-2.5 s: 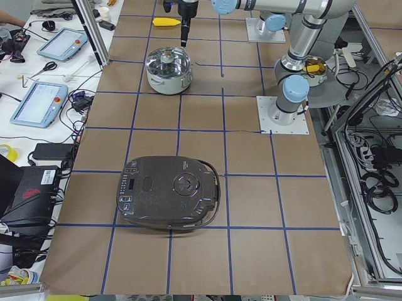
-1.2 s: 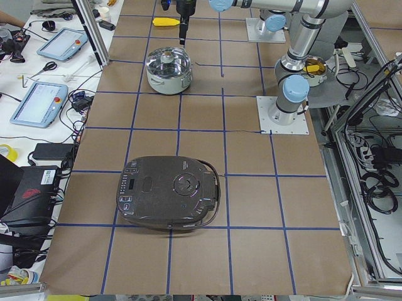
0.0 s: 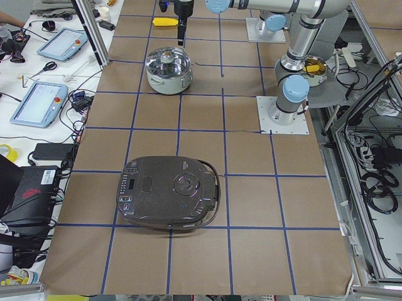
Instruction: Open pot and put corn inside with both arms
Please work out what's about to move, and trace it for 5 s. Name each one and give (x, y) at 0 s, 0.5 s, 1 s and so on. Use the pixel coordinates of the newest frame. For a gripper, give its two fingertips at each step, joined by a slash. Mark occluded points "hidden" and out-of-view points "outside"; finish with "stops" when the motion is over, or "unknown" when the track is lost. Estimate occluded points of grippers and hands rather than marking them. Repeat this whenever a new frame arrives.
glass pot lid: (168, 61) (168, 61) (168, 61) (168, 61) (168, 61) (168, 61) (166, 60) (164, 66) (165, 103) (166, 113) (167, 122)
yellow corn cob: (166, 22) (166, 22) hidden hidden hidden hidden hidden (166, 22) (166, 22) (164, 19) (161, 15)
robot's left gripper: (180, 46)/(181, 35) (173, 44)/(174, 32) (166, 52)/(167, 40) (164, 60)/(166, 49) (165, 64)/(167, 53) (166, 63)/(167, 57) (165, 55)/(165, 49) (161, 69)/(162, 62) (163, 102)/(163, 95) (164, 121)/(165, 113) (164, 127)/(165, 119)
robot's right gripper: outside outside outside outside outside outside outside (172, 10)/(173, 2) (169, 24)/(170, 17) (168, 31)/(168, 23) (167, 29)/(167, 25)

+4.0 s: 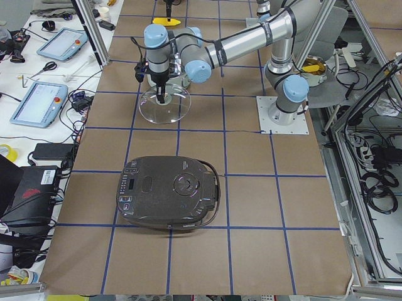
glass pot lid: (165, 103) (166, 113) (167, 122) (168, 129) stops
yellow corn cob: (166, 22) (164, 19) (161, 15) (159, 15) (157, 25) (158, 36) (164, 47) (170, 58) (169, 62) (169, 67) (168, 70)
robot's left gripper: (163, 102)/(163, 95) (164, 121)/(165, 113) (164, 127)/(165, 119) (166, 130)/(167, 122) (167, 131)/(168, 123) (166, 130)/(167, 120) (165, 116)/(166, 104) (168, 93)/(169, 81) (173, 74)/(175, 62) (177, 49)/(181, 38) (181, 42)/(183, 31)
robot's right gripper: (169, 24)/(170, 17) (168, 31)/(168, 23) (167, 29)/(167, 25) (159, 22)/(159, 18) (153, 27)/(154, 25) (160, 49)/(161, 46) (167, 63)/(168, 59) (167, 65)/(169, 60) (166, 61)/(168, 51) (161, 37)/(163, 27) (173, 11)/(175, 1)

